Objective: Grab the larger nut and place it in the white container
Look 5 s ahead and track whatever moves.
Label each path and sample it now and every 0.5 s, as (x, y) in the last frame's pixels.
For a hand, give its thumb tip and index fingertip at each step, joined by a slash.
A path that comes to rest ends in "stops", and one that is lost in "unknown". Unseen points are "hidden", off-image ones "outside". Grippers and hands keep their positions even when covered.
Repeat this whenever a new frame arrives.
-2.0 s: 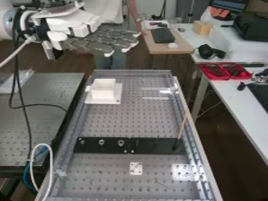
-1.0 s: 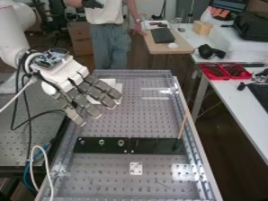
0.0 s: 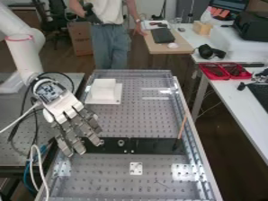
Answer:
white and grey robot hand: (96, 118)/(100, 133) (98, 130)/(99, 142) (101, 133)/(102, 144) (103, 135)/(105, 143) (101, 136)/(103, 145) (101, 138)/(103, 146) stops
human hand in black glove on the left: (98, 19)/(102, 23) (101, 24)/(102, 28) (102, 25)/(103, 29) (103, 25)/(104, 29) (103, 26)/(103, 30) (103, 27)/(103, 31) stops

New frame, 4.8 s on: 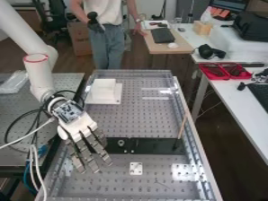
white and grey robot hand: (102, 139)/(104, 146) (101, 139)/(103, 145) (101, 139)/(102, 145) (101, 138)/(102, 143) (103, 127)/(105, 131) (105, 104)/(109, 108) (116, 75)/(122, 75) (115, 64)/(121, 64) (113, 71)/(119, 71) (111, 77)/(117, 78) (109, 82)/(116, 83)
human hand in black glove on the left: (104, 28)/(104, 32) (103, 29)/(104, 33) (103, 29)/(103, 33) (103, 28)/(104, 32) (103, 22)/(105, 25) (104, 13)/(106, 16) (105, 5)/(110, 6) (102, 6)/(107, 7) (102, 11)/(106, 12) (102, 15)/(106, 17) (102, 18)/(106, 19)

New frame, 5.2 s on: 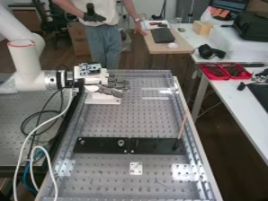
white and grey robot hand: (109, 83)/(117, 83) (108, 79)/(119, 79) (105, 60)/(125, 62) (104, 56)/(124, 58) (106, 56)/(128, 56) (106, 58)/(129, 59) (110, 59)/(132, 60) (111, 59)/(133, 61) (112, 58)/(135, 61) (113, 57)/(136, 60) (113, 55)/(136, 57)
human hand in black glove on the left: (101, 18)/(106, 19) (100, 12)/(106, 13) (96, 0)/(103, 0) (91, 0)/(98, 2) outside outside outside outside outside outside outside
bare human hand on the right: (134, 34)/(141, 36) (134, 34)/(141, 36) (134, 34)/(142, 36) (141, 34)/(149, 35) (151, 35)/(160, 34) (152, 36)/(162, 35) (152, 37)/(162, 36) (145, 36)/(153, 34) (133, 41)/(137, 42) (123, 45)/(125, 49) (123, 45)/(125, 49)

